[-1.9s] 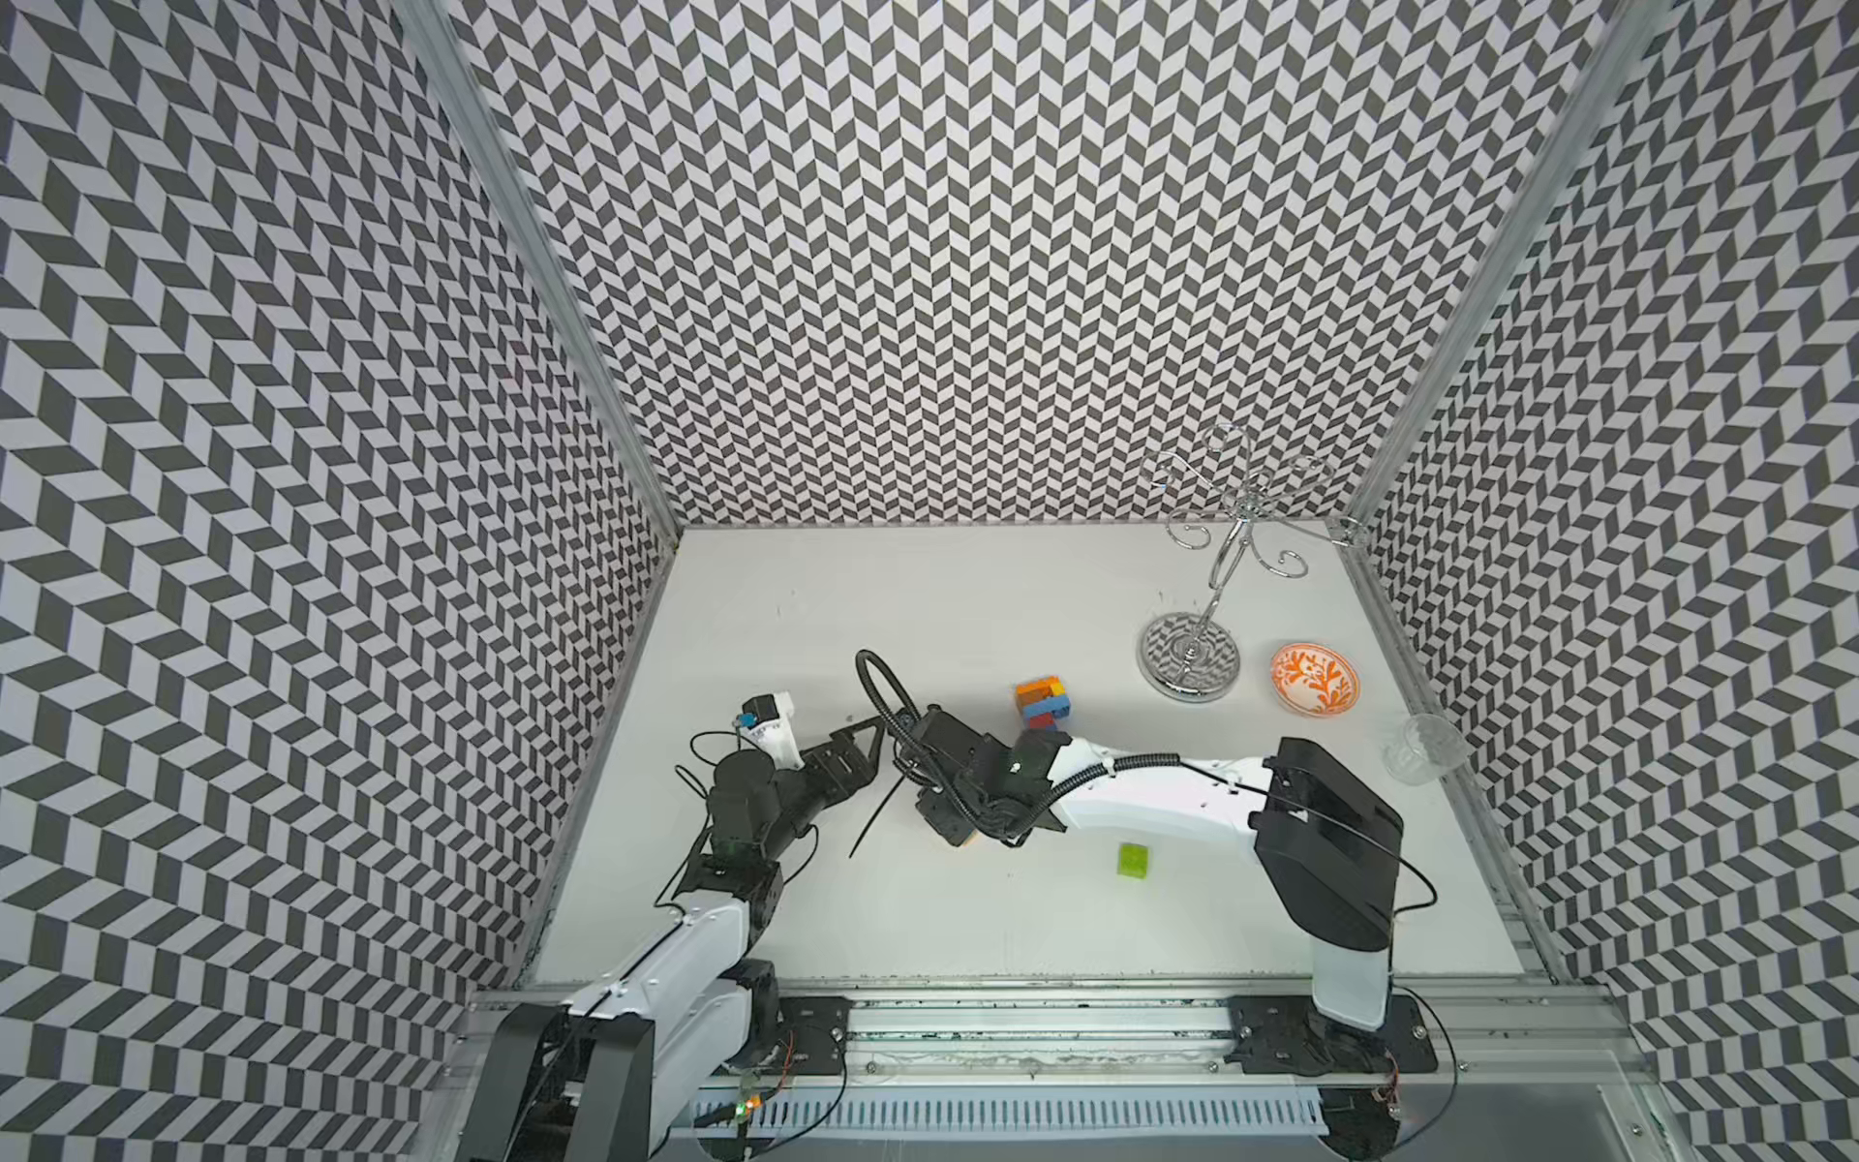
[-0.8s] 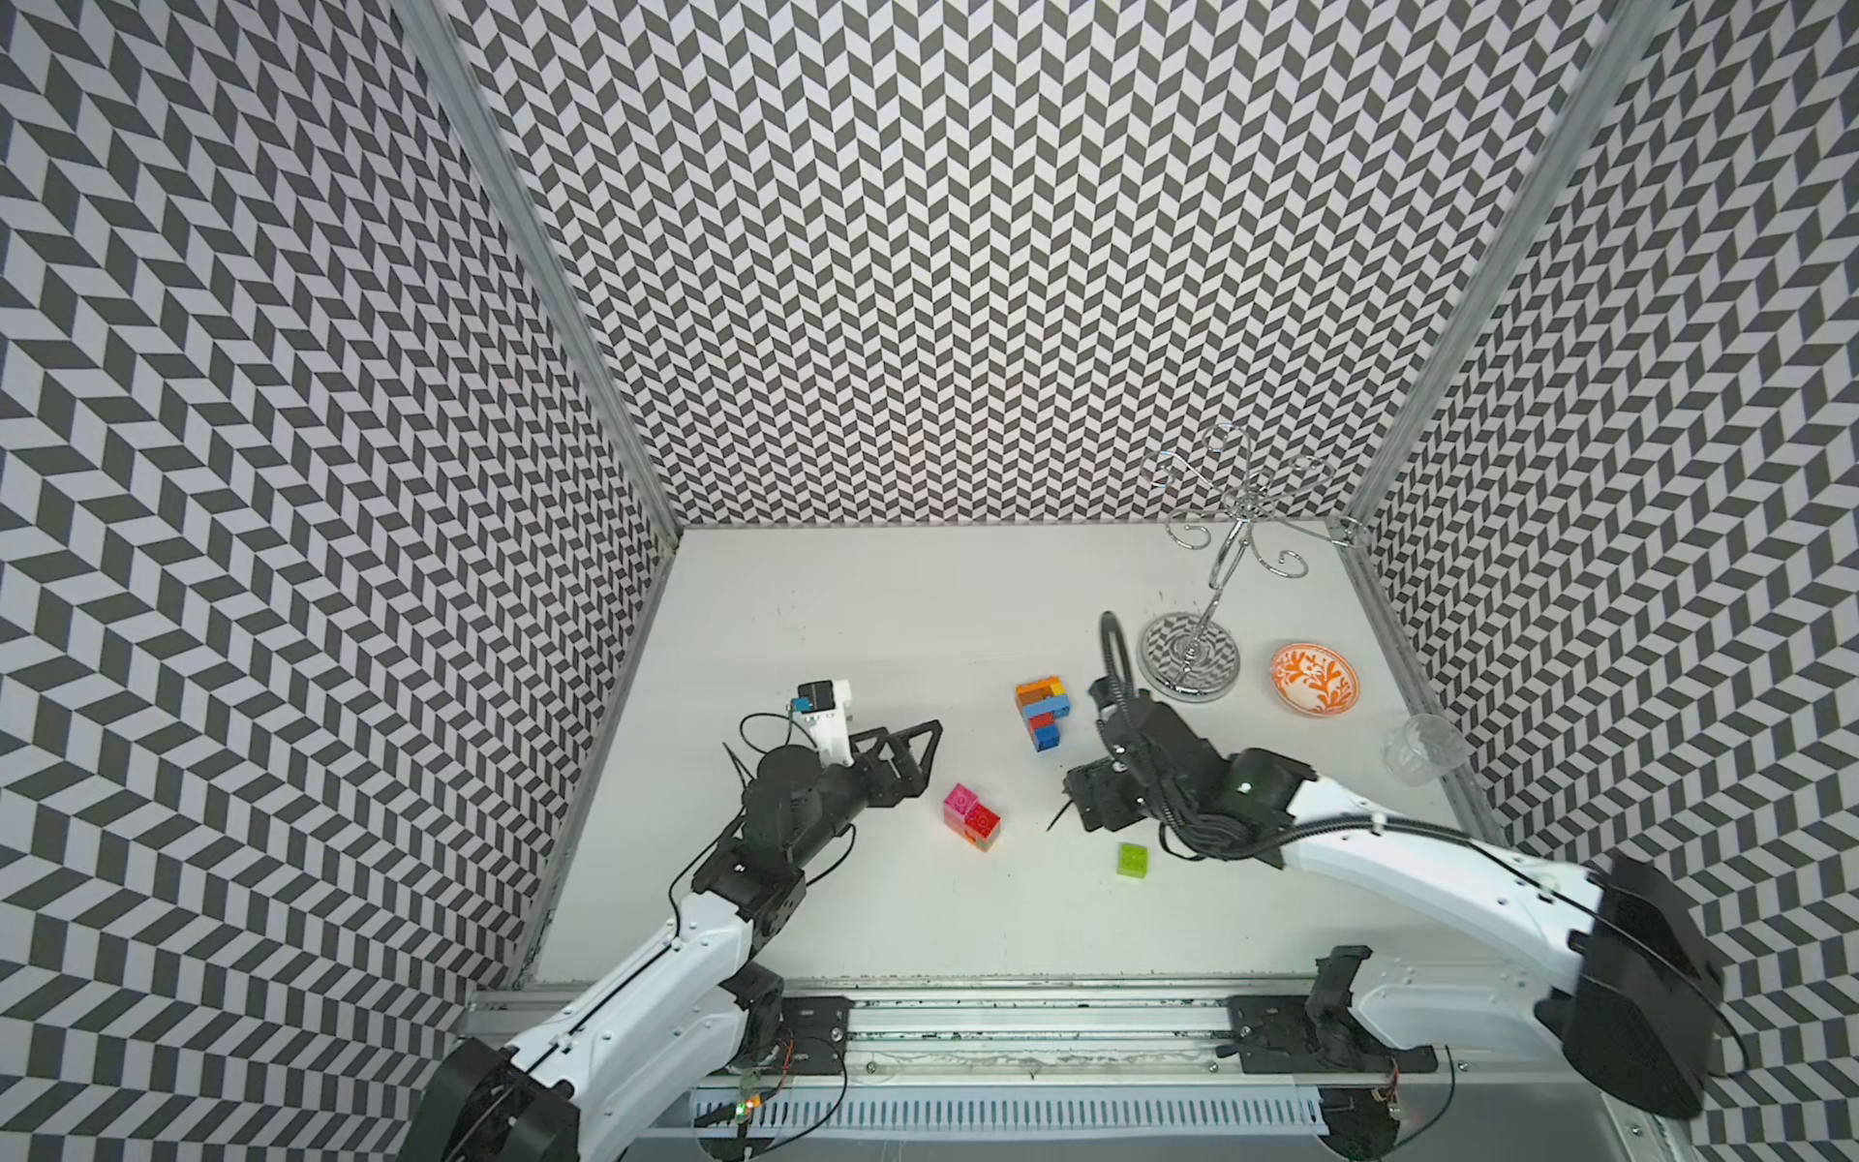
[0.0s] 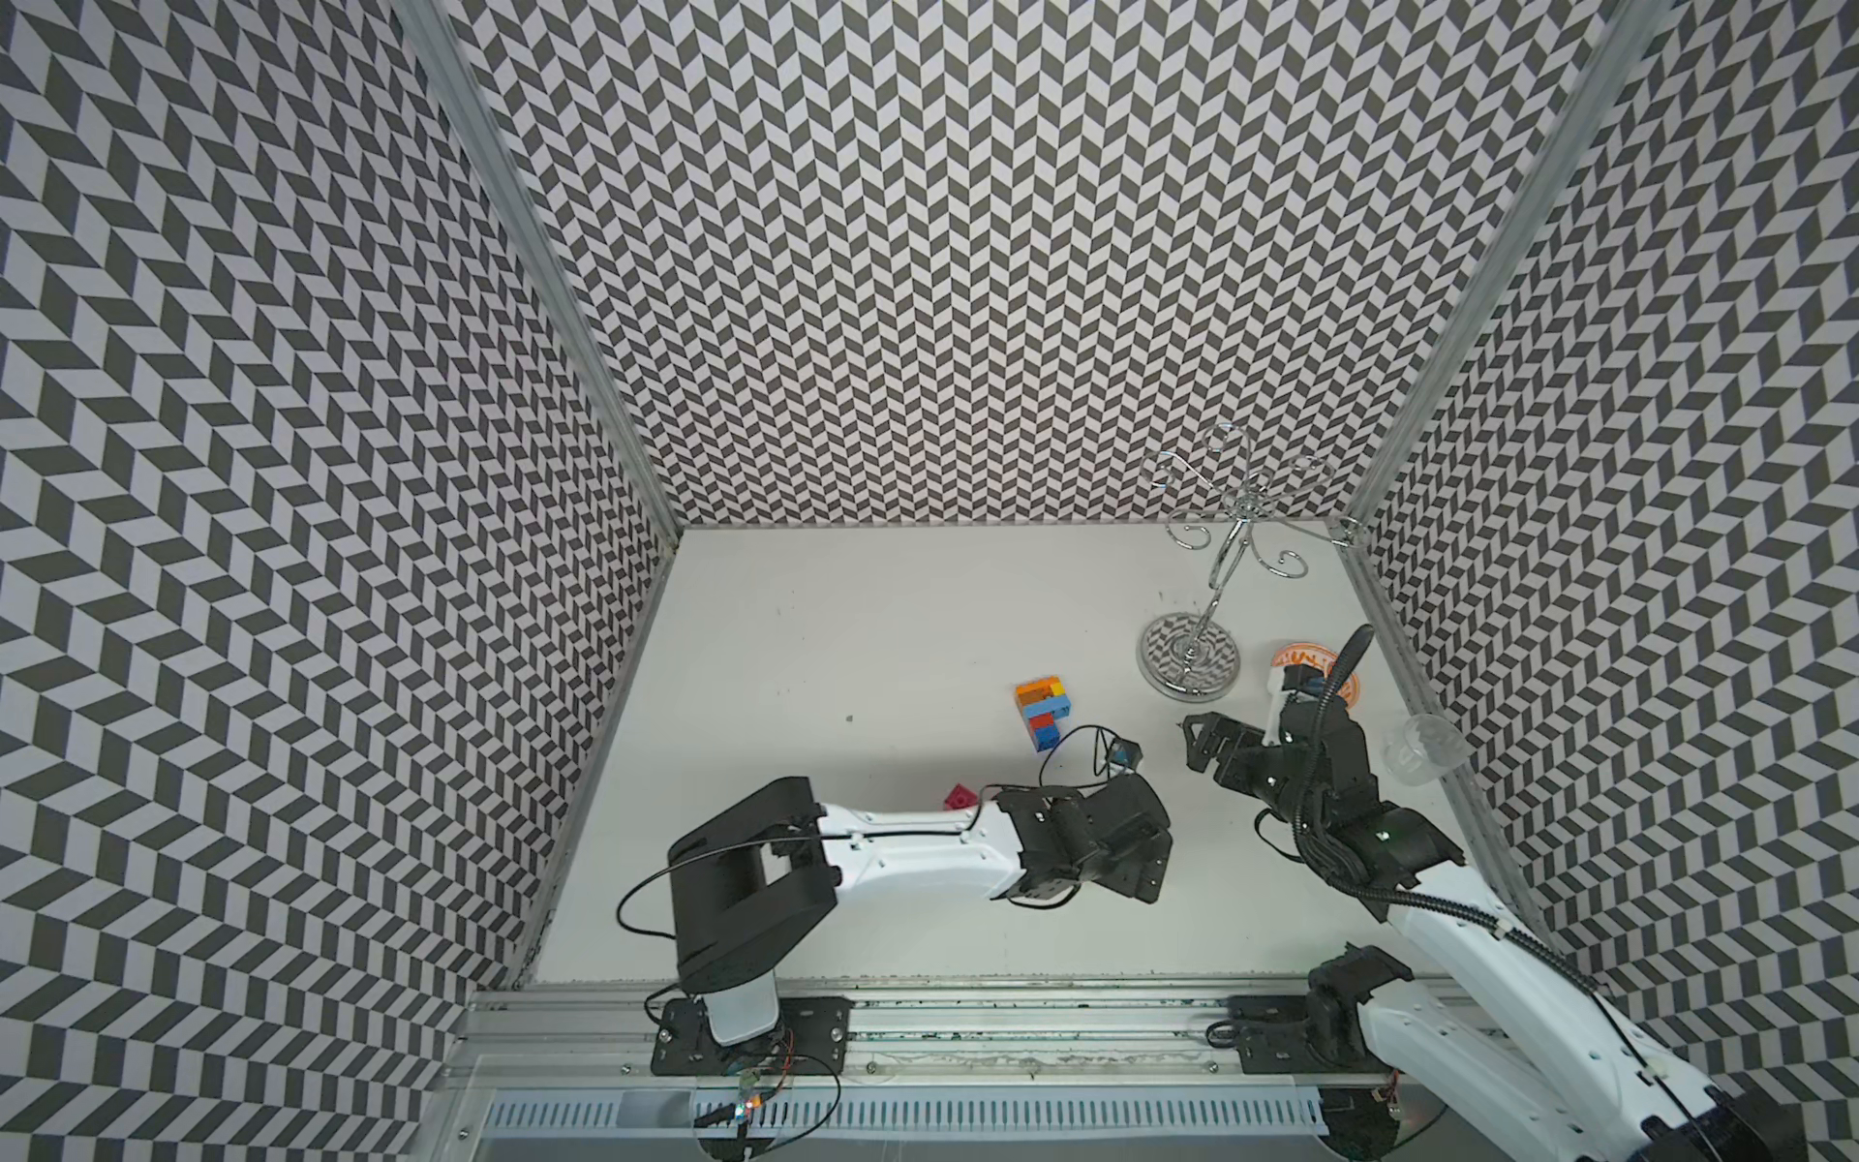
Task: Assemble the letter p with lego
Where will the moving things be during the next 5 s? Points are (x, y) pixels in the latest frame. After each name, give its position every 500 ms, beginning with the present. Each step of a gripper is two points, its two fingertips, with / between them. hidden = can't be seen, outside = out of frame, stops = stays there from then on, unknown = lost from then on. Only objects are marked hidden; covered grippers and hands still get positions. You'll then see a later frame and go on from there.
lime green lego brick: hidden hidden hidden (1041, 781) (1023, 794) (1019, 805) (1019, 805) (1010, 791) (970, 771) (918, 764) hidden
left gripper: (1144, 866)/(1121, 866) (1148, 866)/(1121, 866) (1126, 841)/(1103, 846) (1049, 769)/(1043, 790) (1032, 784)/(1023, 807) (1027, 796)/(1018, 819) (1025, 796)/(1017, 819) (1008, 765)/(993, 798) (951, 732)/(927, 783) (898, 744)/(886, 805) (883, 735)/(874, 799)
right gripper: (1185, 720)/(1191, 764) (1183, 719)/(1191, 766) (1168, 724)/(1185, 776) (1117, 746)/(1142, 805) (1070, 761)/(1047, 823) (1036, 776)/(1014, 837) (1021, 783)/(1005, 823) (1018, 779)/(997, 809) (980, 762)/(958, 786) (927, 752)/(906, 779) (935, 779)/(915, 802)

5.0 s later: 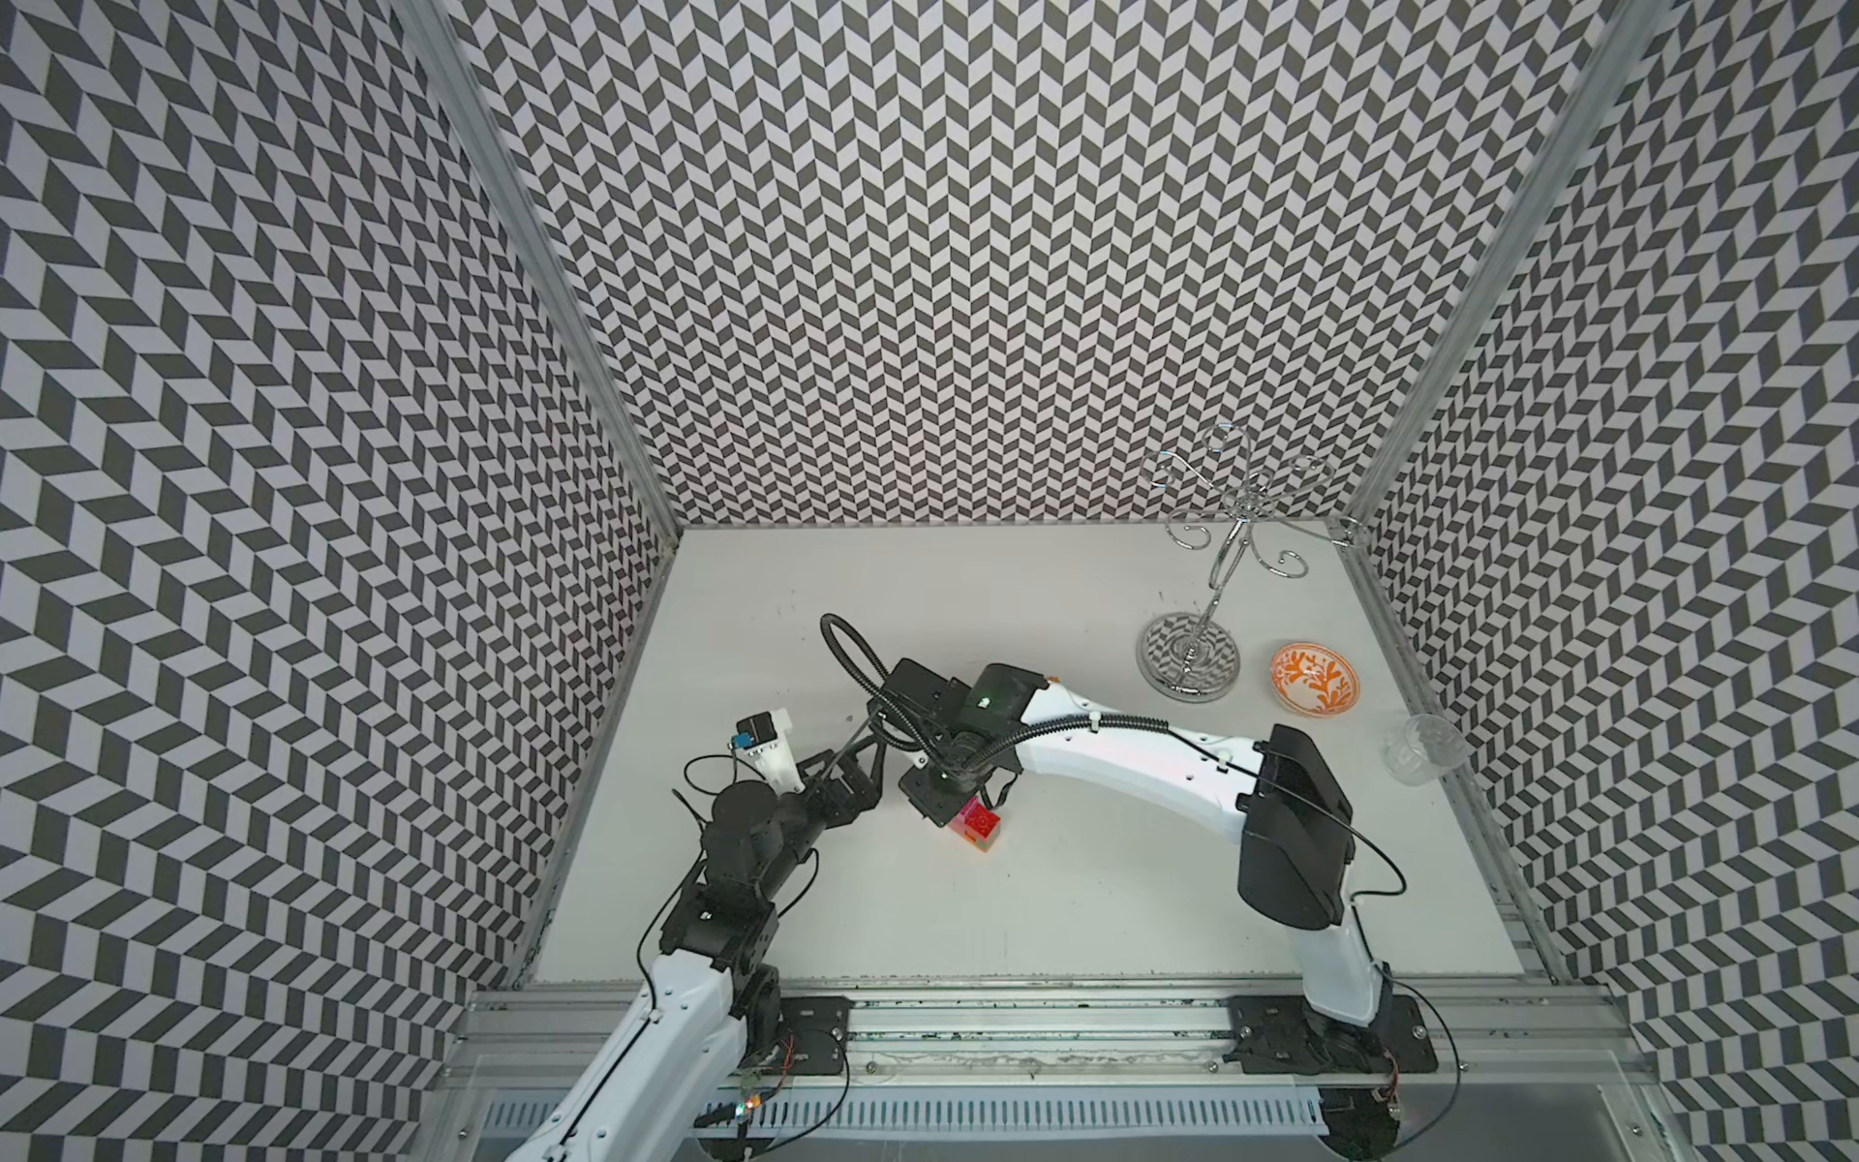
right gripper: (935, 779)/(915, 802) (950, 781)/(930, 803) (964, 784)/(944, 804) stops

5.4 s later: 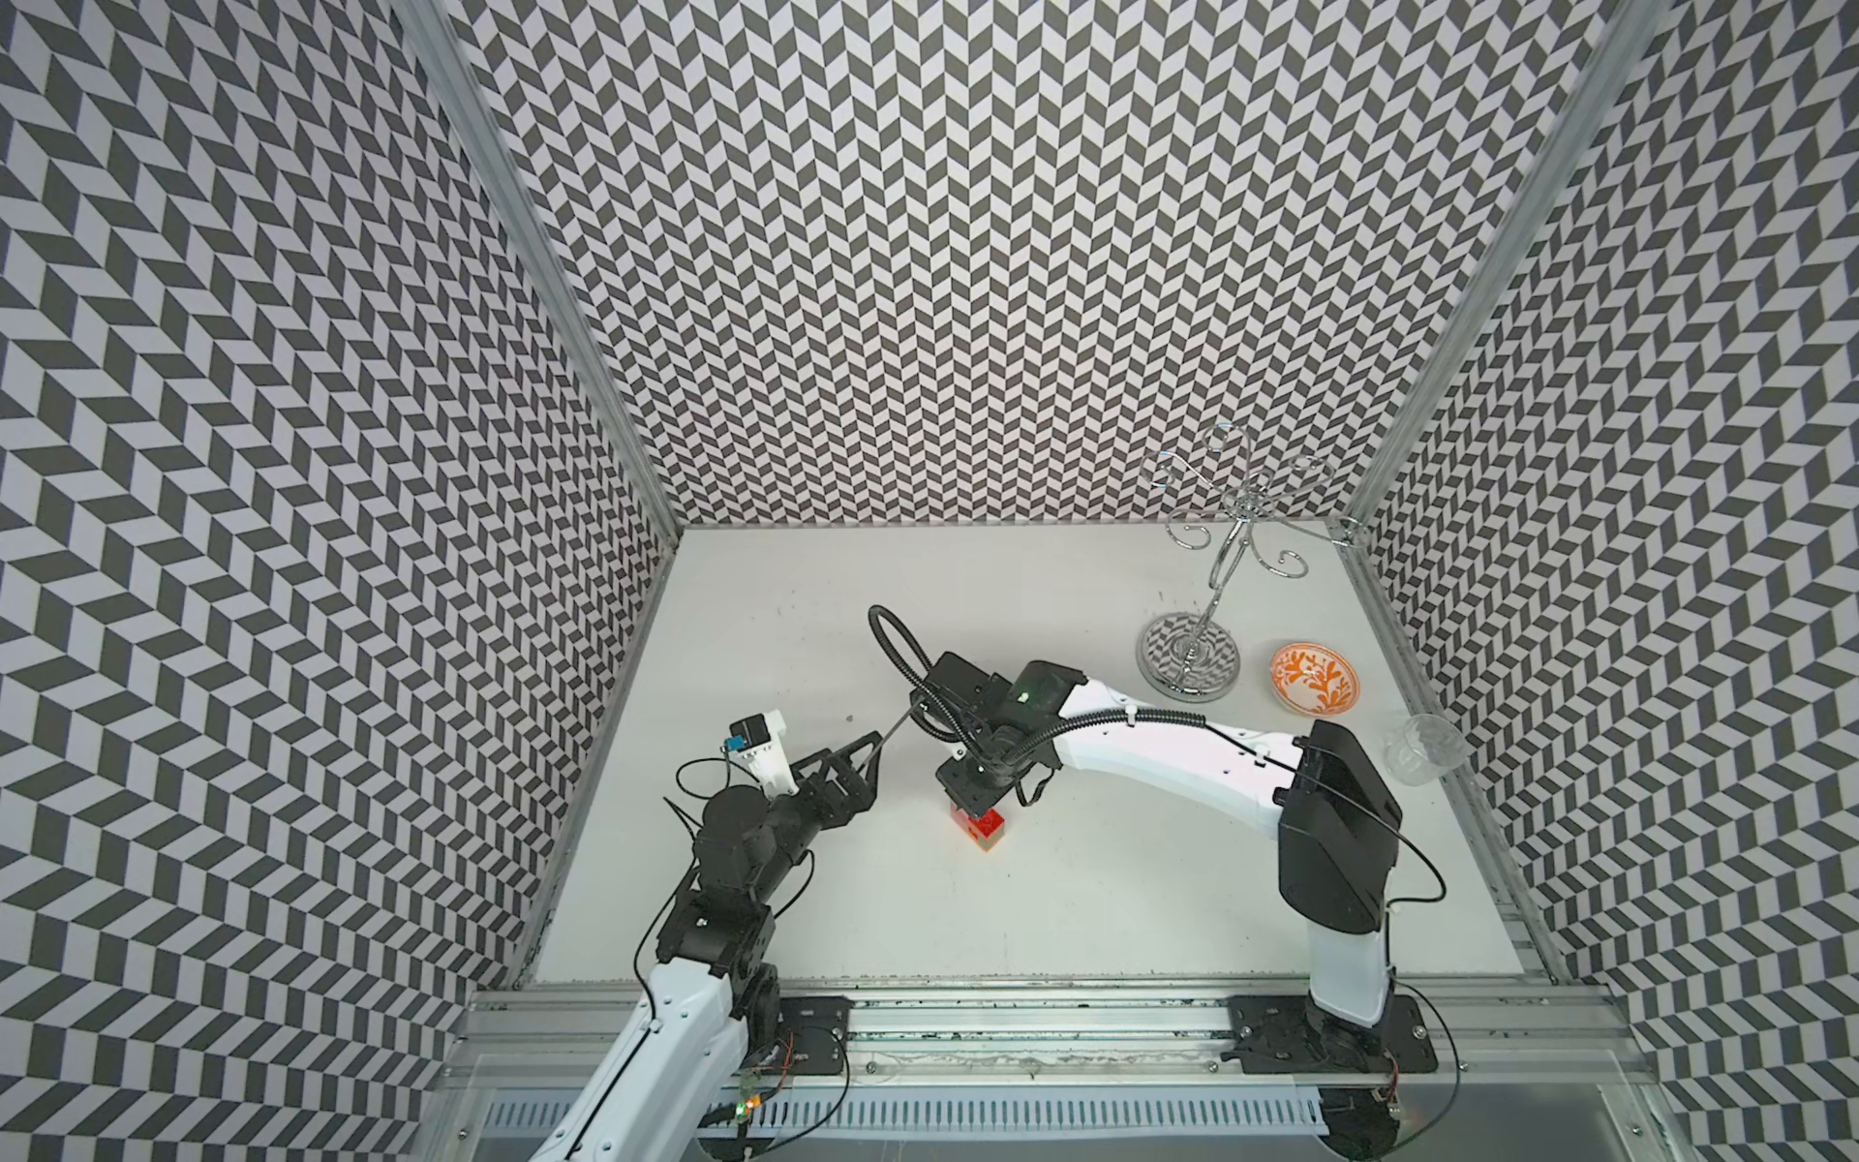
right gripper: (976, 784)/(956, 805) (976, 784)/(955, 805) (973, 784)/(953, 805) (973, 784)/(952, 805) (970, 784)/(950, 805) (970, 784)/(950, 805) (979, 796)/(958, 817) (989, 808)/(966, 830) (995, 795)/(987, 826) (999, 761)/(1017, 806) (942, 709)/(960, 753)

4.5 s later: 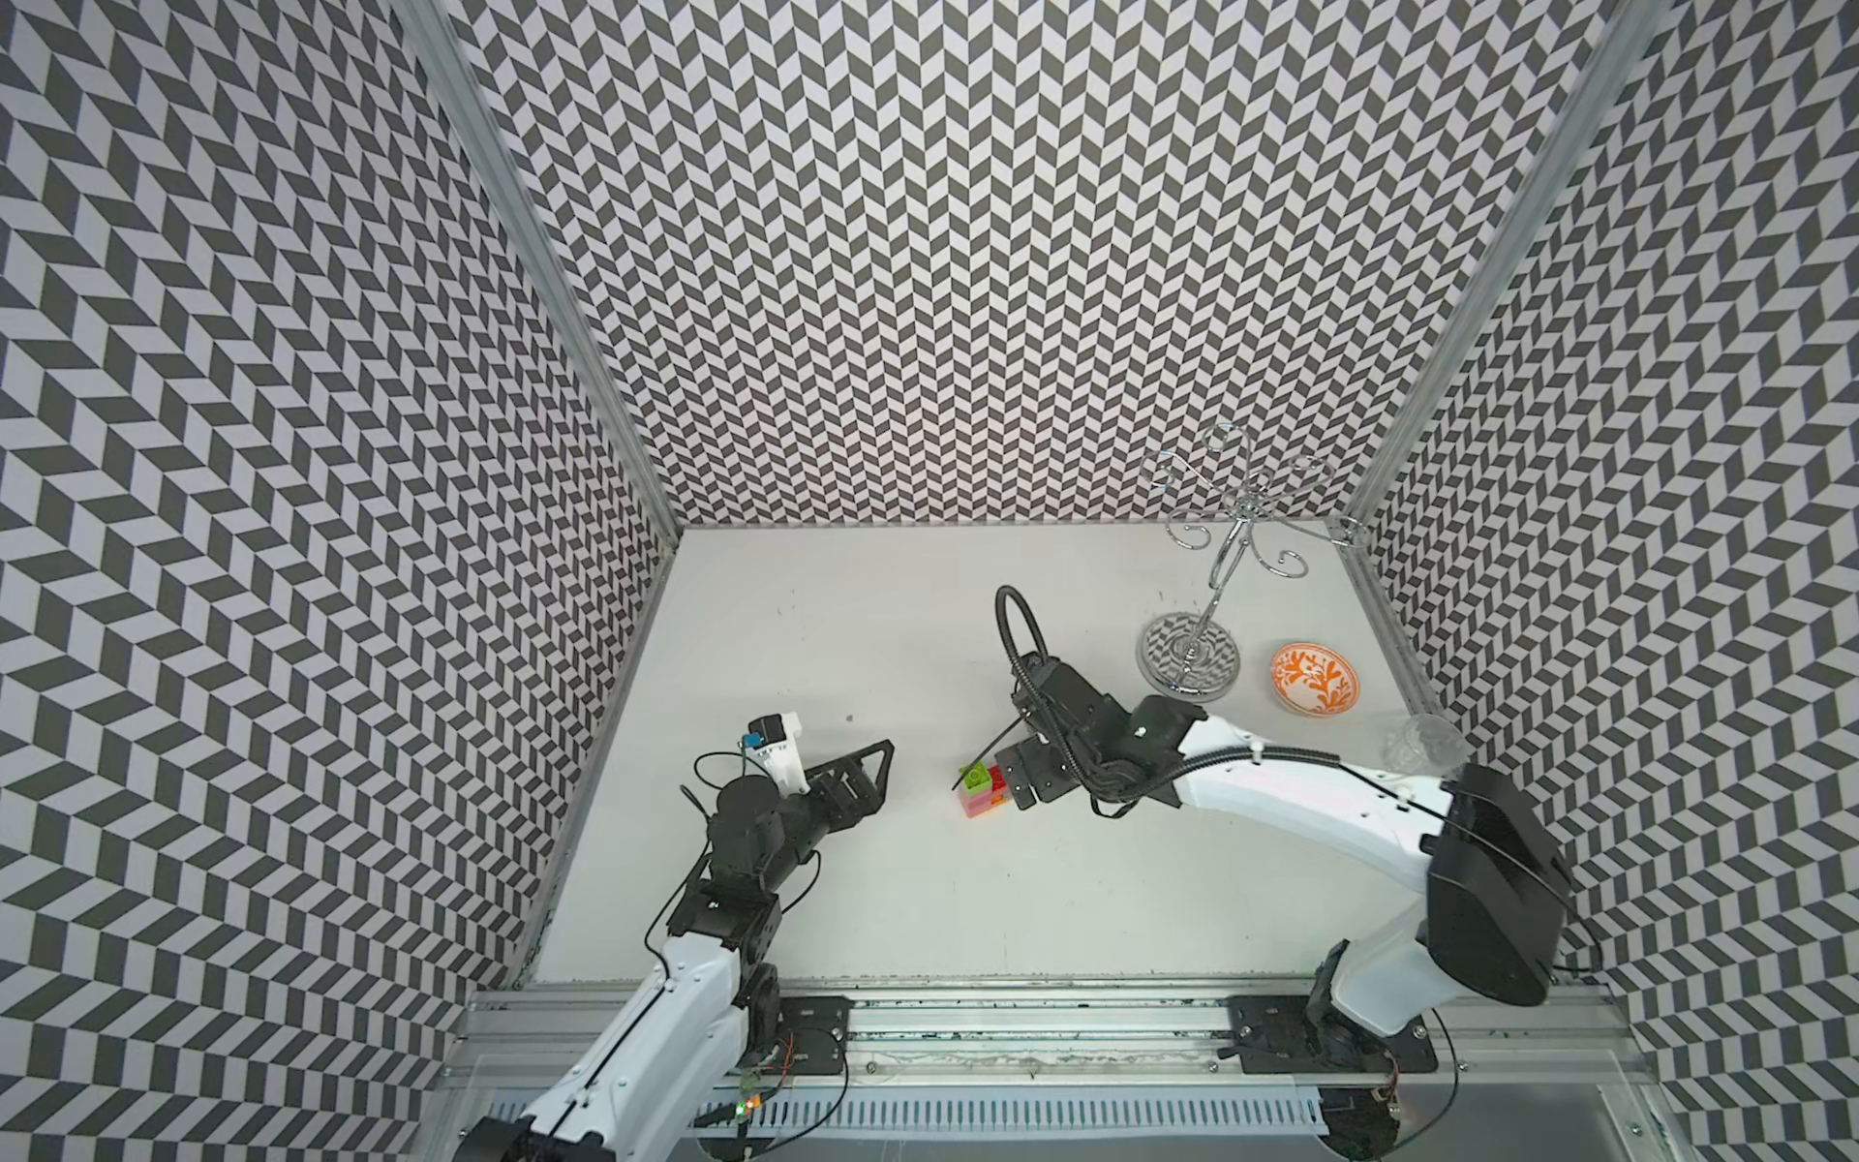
lime green lego brick: (976, 779) (976, 779) (976, 781) (976, 784) hidden hidden hidden hidden (993, 831) stops
left gripper: (892, 741)/(880, 805) (898, 747)/(886, 808) (892, 743)/(881, 805) (887, 739)/(875, 802) (886, 738)/(876, 802) (885, 738)/(876, 802) (883, 740)/(874, 803) (880, 741)/(871, 805) (854, 701)/(858, 768) (811, 657)/(835, 726) (790, 661)/(817, 723)
right gripper: (999, 758)/(1019, 805) (938, 706)/(956, 749) (934, 734)/(954, 775) (930, 761)/(953, 800) (940, 765)/(961, 805) (959, 768)/(969, 806) (982, 779)/(965, 808) (1005, 790)/(961, 810) (993, 755)/(1002, 817) (1167, 670)/(1165, 745) (1240, 674)/(1222, 738)

